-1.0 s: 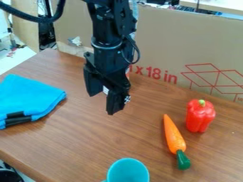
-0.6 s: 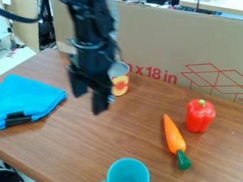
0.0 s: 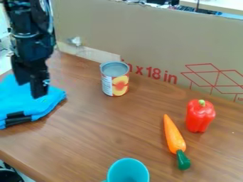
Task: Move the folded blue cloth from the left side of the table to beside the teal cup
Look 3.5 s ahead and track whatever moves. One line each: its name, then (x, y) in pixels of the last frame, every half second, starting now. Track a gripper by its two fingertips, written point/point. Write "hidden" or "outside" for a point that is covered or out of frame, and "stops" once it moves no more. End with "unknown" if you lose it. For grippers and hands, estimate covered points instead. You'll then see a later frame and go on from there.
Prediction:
folded blue cloth: (21, 101) (21, 101) (29, 104) (48, 112) (68, 120) (85, 129) (93, 141) (96, 146)
black robot gripper: (23, 83)/(39, 96) (1, 81)/(15, 94) (9, 90)/(22, 103) (31, 103)/(45, 115) (53, 116)/(68, 127) (71, 129)/(88, 139) (74, 141)/(93, 150) (73, 120)/(92, 130)

